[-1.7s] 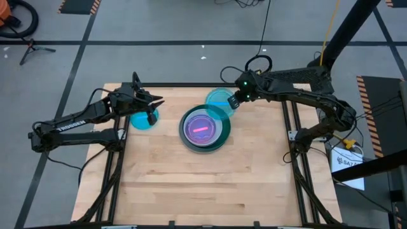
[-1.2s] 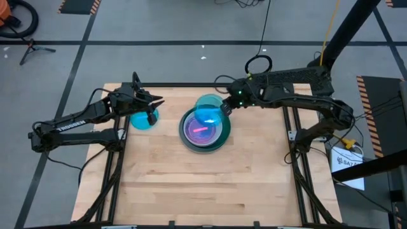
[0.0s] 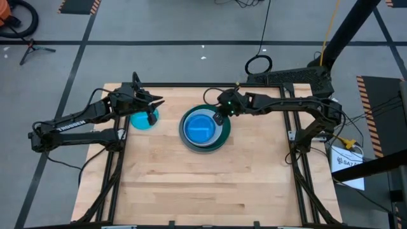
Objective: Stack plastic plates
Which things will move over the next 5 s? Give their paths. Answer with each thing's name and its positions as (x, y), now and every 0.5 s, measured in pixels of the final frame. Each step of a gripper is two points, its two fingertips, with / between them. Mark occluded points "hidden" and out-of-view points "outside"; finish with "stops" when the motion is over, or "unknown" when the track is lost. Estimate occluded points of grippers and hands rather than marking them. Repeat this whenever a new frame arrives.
robot's left gripper: (163, 97)/(164, 101) (164, 102)/(165, 105) (157, 110)/(159, 112) (153, 118)/(156, 120) (153, 122)/(156, 124) (154, 122)/(155, 123) (152, 120)/(156, 122) (155, 118)/(160, 121) (154, 120)/(158, 123) (156, 121)/(158, 122) (157, 121)/(157, 121)
robot's right gripper: (214, 111)/(217, 108) (206, 118)/(208, 114) (214, 112)/(216, 107) (224, 102)/(227, 97) (225, 102)/(227, 98) stops

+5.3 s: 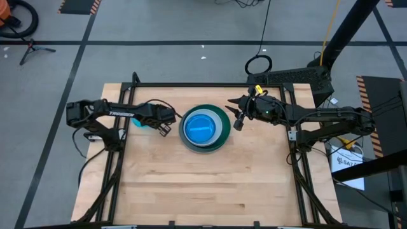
translucent teal plate: (146, 116) (165, 119) (185, 123) (196, 126) (196, 128) (195, 130) (194, 131) (179, 138) (160, 146) stops
translucent blue plate: (146, 115) (165, 119) (185, 122) (197, 125) (197, 127) (198, 128) stops
robot's left gripper: (157, 121)/(157, 121) (172, 119)/(172, 119) (188, 131)/(188, 131) (194, 134)/(194, 135) (194, 133)/(194, 136) (193, 131)/(193, 136) (188, 131)/(188, 135) (179, 129)/(179, 134) (172, 129)/(172, 134) (156, 134)/(156, 138) (155, 130)/(156, 134)
robot's right gripper: (225, 105)/(228, 100) (225, 105)/(228, 100) (226, 106)/(228, 101) (226, 106)/(228, 101) (226, 106)/(228, 101) (226, 110)/(228, 106) (226, 113)/(228, 108) stops

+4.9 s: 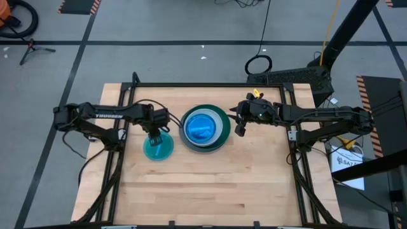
translucent teal plate: (158, 146) (158, 147) (158, 147) (158, 147) (159, 147) (161, 147) (162, 147) (164, 150) (167, 154) stops
robot's left gripper: (156, 130)/(157, 134) (157, 131)/(158, 135) (165, 142)/(166, 146) (167, 149)/(167, 153) (177, 159)/(178, 163) (169, 149)/(171, 153) (165, 144)/(167, 148) (168, 151)/(170, 155) (175, 161)/(177, 166) (167, 139)/(169, 143) (152, 116)/(156, 120)
robot's right gripper: (227, 114)/(229, 110) (228, 115)/(229, 110) (227, 114)/(229, 110) (228, 122)/(229, 118) (229, 145)/(230, 140) (226, 165)/(227, 160) (222, 175)/(223, 170) (222, 178)/(223, 173) (221, 175)/(222, 170) (210, 165)/(211, 160) (192, 155)/(193, 150)

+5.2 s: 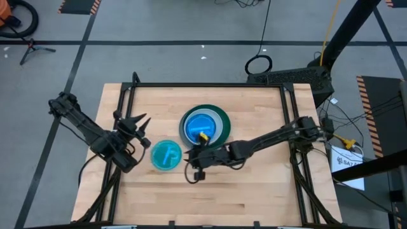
translucent teal plate: (166, 155) (166, 155) (166, 155) (166, 155) (166, 155) (166, 155) (167, 153) (168, 152) (168, 150) (168, 148) (176, 137)
robot's right gripper: (185, 158)/(185, 153) (175, 165)/(174, 160) (168, 167)/(167, 161) (173, 171)/(171, 163) (175, 169)/(173, 162) (175, 169)/(174, 162) (175, 167)/(174, 165) (174, 165)/(174, 165) (173, 165)/(173, 165) (172, 162)/(172, 162) (178, 153)/(178, 153)

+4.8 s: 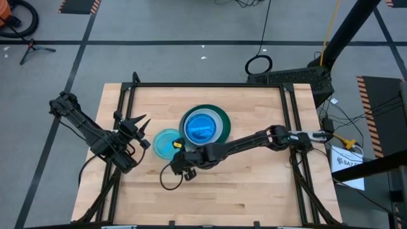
translucent teal plate: (169, 144) (188, 127) (201, 122) (201, 124) (202, 126) (201, 127) (201, 127) (201, 127) (201, 127) (201, 127) (199, 120)
white plate: (203, 128) (203, 128) (203, 128) (203, 128) (203, 128) (203, 128) (203, 128) (203, 128) (203, 128) (203, 128) (202, 119)
dark green plate: (205, 128) (205, 128) (205, 128) (205, 128) (205, 128) (205, 128) (205, 128) (205, 128) (205, 128) (205, 128) (203, 119)
robot's left gripper: (147, 115)/(150, 119) (147, 115)/(151, 119) (147, 116)/(151, 120) (147, 116)/(151, 120) (148, 117)/(152, 121) (148, 117)/(152, 122) (151, 120)/(155, 124) (163, 133)/(166, 137) (184, 150)/(185, 156) (203, 155)/(203, 160) (204, 145)/(205, 149)
robot's right gripper: (173, 158)/(173, 158) (189, 142)/(189, 142) (199, 131)/(199, 131) (199, 134)/(200, 130) (203, 137)/(203, 132) (211, 137)/(212, 131) (216, 142)/(216, 136) (227, 141)/(228, 135) (236, 141)/(236, 135) stops

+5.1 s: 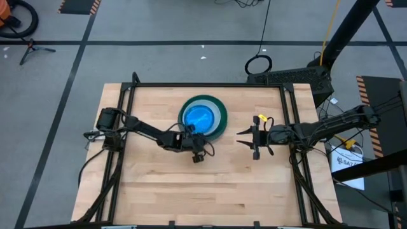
robot's left gripper: (204, 140)/(205, 144) (201, 136)/(201, 141) (184, 131)/(184, 136) (167, 124)/(167, 129) (159, 124)/(159, 129) stops
robot's right gripper: (236, 140)/(236, 134) (239, 139)/(239, 133) (246, 137)/(246, 131) (248, 136)/(248, 130) (248, 138)/(248, 132) (255, 136)/(255, 130) (261, 132)/(261, 126) (256, 139)/(256, 134) stops

